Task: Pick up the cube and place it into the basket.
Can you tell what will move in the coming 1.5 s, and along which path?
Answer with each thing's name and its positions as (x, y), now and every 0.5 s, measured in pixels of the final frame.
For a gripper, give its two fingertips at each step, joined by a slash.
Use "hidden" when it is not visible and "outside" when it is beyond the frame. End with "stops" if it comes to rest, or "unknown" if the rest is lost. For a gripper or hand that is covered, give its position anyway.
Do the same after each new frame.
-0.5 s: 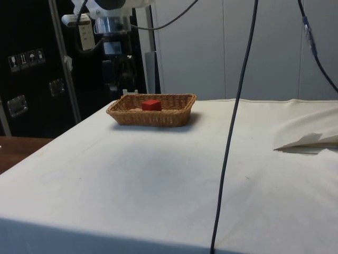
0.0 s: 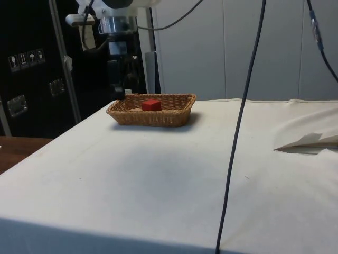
robot gripper: (120, 99)/(134, 92) (127, 94)/(140, 86) (128, 83)/(140, 77) (128, 76)/(140, 71)

